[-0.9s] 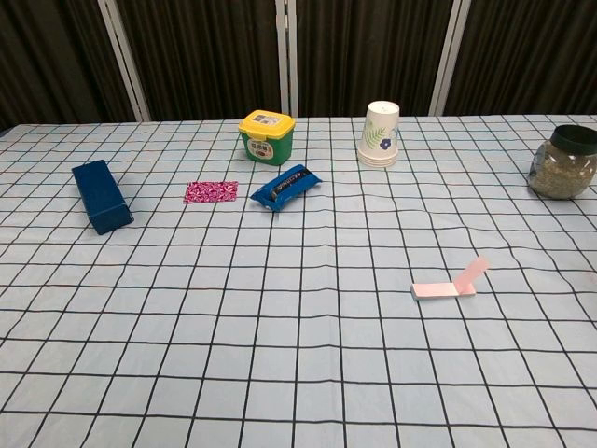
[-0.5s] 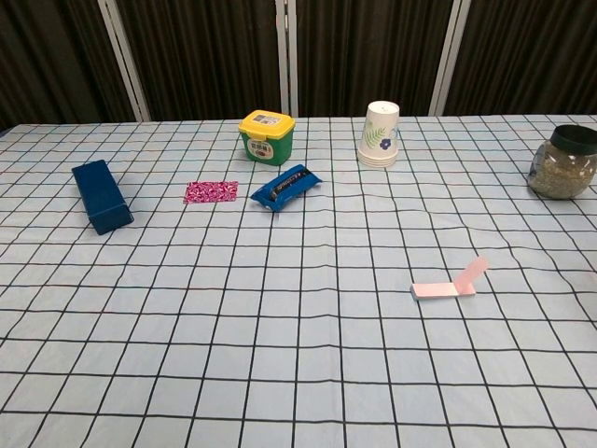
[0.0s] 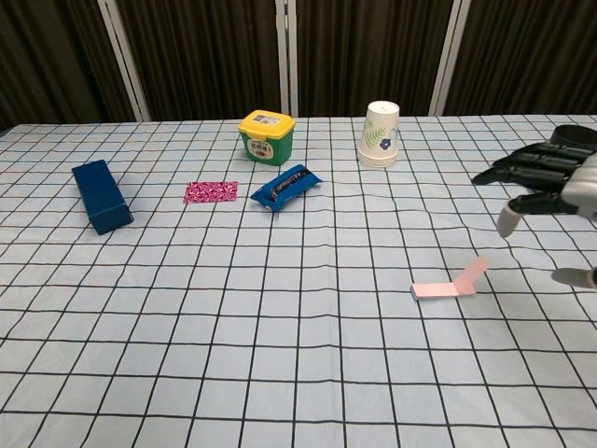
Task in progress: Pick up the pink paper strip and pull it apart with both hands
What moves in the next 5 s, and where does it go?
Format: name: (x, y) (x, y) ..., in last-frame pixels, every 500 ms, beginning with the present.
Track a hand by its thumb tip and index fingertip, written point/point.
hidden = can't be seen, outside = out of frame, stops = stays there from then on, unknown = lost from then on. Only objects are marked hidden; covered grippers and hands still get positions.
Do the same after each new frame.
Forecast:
pink and blue sticky note pad: (443, 290) (443, 290) (443, 290) (443, 290) (443, 290) (444, 290) (451, 290) (426, 278) (376, 242) (355, 203) (323, 191)
pink paper strip: (470, 275) (470, 275) (471, 276) (472, 276) (470, 275) (470, 275) (472, 275) (442, 256) (388, 214) (363, 175) (333, 161)
left robot hand: outside outside outside outside outside outside outside outside (17, 263)/(69, 138) (135, 240)/(170, 167) (235, 216)/(250, 175)
right robot hand: (553, 275)/(503, 234) (480, 282)/(448, 265) (473, 271)/(450, 262) (494, 271)/(463, 261) (504, 273)/(470, 263) (494, 273)/(470, 267) (483, 263)/(472, 261) (447, 239)/(442, 238) (393, 197)/(387, 195) (364, 153)/(360, 152) (335, 139)/(332, 137)

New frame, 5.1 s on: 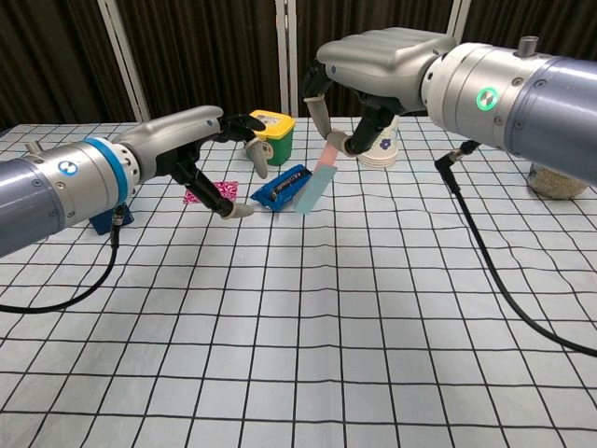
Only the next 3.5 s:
pink and blue sticky note pad: (315, 189) (295, 195) (295, 196) (298, 195) (293, 193) (284, 192) (230, 195) (199, 240)
pink paper strip: (326, 159) (304, 165) (305, 164) (309, 163) (307, 163) (310, 158) (369, 154) (384, 176)
left robot hand: (252, 211)/(264, 175) (279, 201)/(287, 179) (282, 202)/(287, 185) (283, 210)/(288, 192) (287, 208)/(287, 188) (279, 205)/(280, 188) (226, 204)/(228, 188) (180, 206)/(190, 146)
right robot hand: (329, 137)/(326, 135) (306, 142)/(302, 141) (304, 143)/(301, 142) (310, 142)/(307, 141) (309, 143)/(306, 142) (318, 139)/(316, 137) (374, 130)/(370, 128) (442, 162)/(399, 101)

